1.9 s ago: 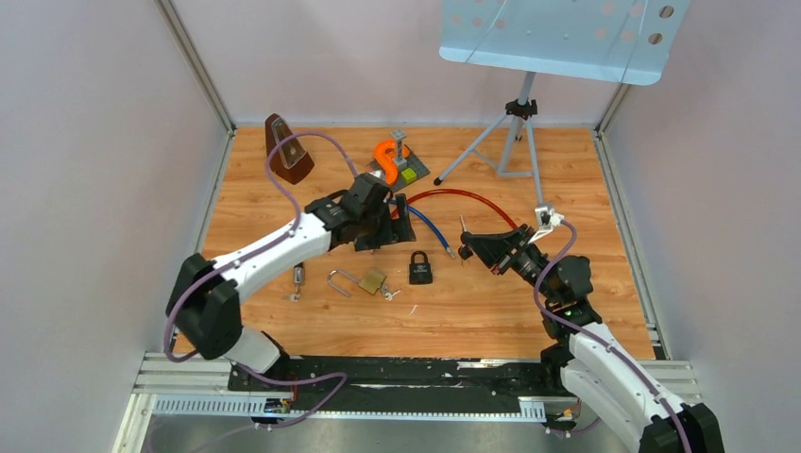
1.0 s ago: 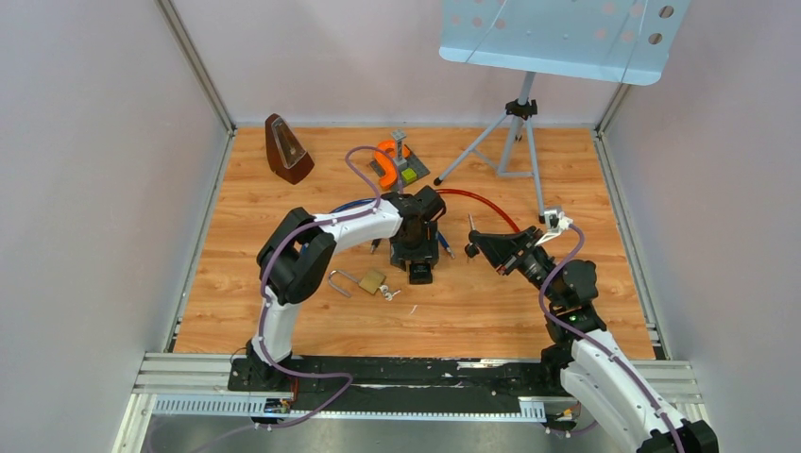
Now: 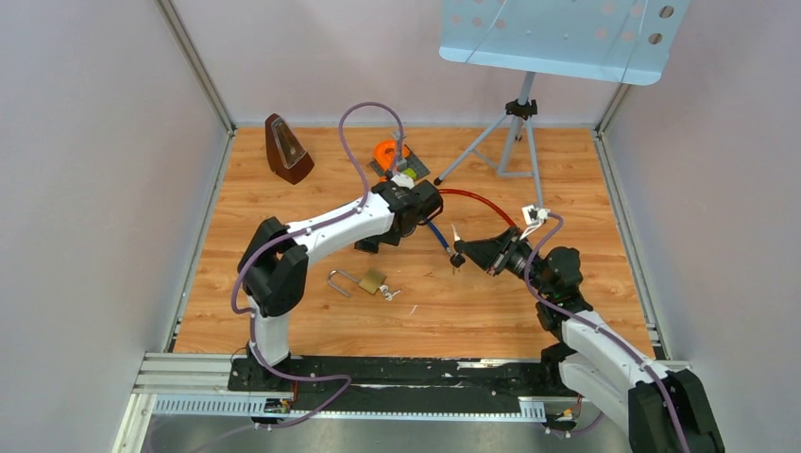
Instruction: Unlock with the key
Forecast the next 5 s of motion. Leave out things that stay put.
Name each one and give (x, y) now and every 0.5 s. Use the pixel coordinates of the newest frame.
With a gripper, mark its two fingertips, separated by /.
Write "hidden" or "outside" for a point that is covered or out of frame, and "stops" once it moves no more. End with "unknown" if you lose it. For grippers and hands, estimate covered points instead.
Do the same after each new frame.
black-headed keys on a ring: (457, 249) (427, 260) (402, 264) (394, 268) stops
robot's left gripper: (360, 232)/(378, 237) (358, 229)/(378, 228) (365, 240)/(384, 231) stops
robot's right gripper: (458, 244)/(458, 244) (428, 255)/(428, 254) (401, 258)/(402, 258) (394, 261)/(394, 261) stops

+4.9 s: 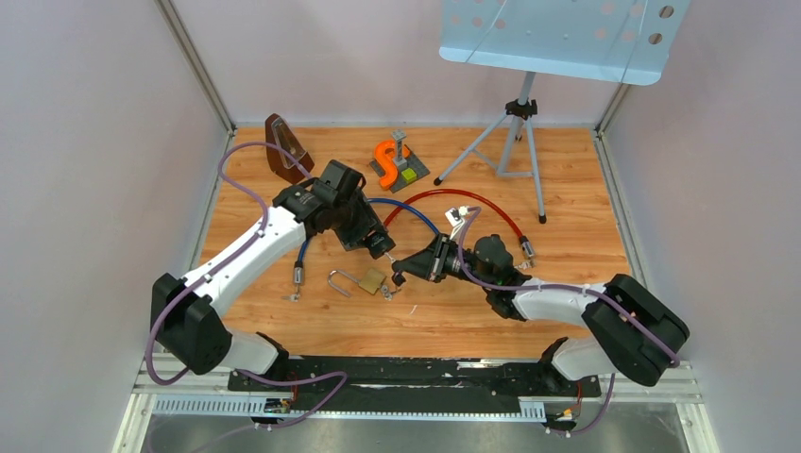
black padlock: (377, 241) (378, 243) (381, 243) (387, 239) (394, 234) (398, 231) (399, 233) (399, 235) (400, 238) (404, 244) (404, 246)
black-headed keys on a ring: (397, 272) (396, 272) (397, 271) (402, 267) (407, 261) (409, 257) (409, 257) (408, 257) (411, 259) (420, 267) (419, 270)
robot's left gripper: (368, 242)/(384, 230) (370, 244)/(385, 231) (373, 243)/(389, 231) (384, 248)/(399, 235) (392, 239)/(405, 227) (394, 229)/(405, 221) (384, 235)/(400, 228) (388, 235)/(403, 227) (387, 234)/(404, 226) (366, 218)/(390, 211) (391, 227)/(395, 226)
robot's right gripper: (397, 262)/(397, 262) (395, 261)/(395, 261) (396, 260)/(397, 260) (403, 257)/(403, 257) (410, 250)/(410, 250) (412, 243)/(411, 244) (417, 244)/(425, 231) (392, 240)/(404, 230) (395, 237)/(398, 233) (409, 247)/(412, 245) (408, 249)/(409, 247)

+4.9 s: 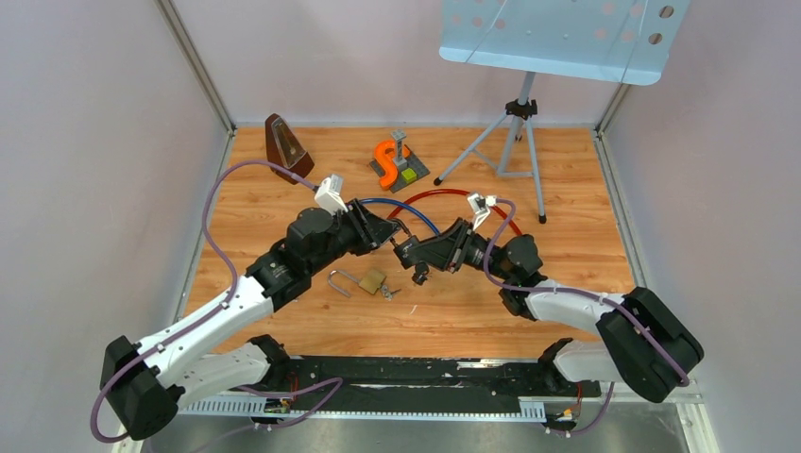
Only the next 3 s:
black padlock: (404, 245) (403, 248) (408, 258) (415, 265) stops
black-headed keys on a ring: (419, 269) (419, 273) (419, 286) (422, 292) stops
robot's left gripper: (390, 227)/(398, 224) (388, 223)/(390, 223) (384, 262)/(391, 258) (328, 244)/(358, 226) (245, 229)/(285, 216) (207, 238)/(250, 224) (187, 250)/(228, 230)
robot's right gripper: (408, 248)/(409, 246) (405, 243)/(409, 238) (403, 277)/(408, 269) (421, 275)/(425, 268) (401, 286)/(413, 267) (423, 232)/(458, 218) (570, 199)/(609, 221)

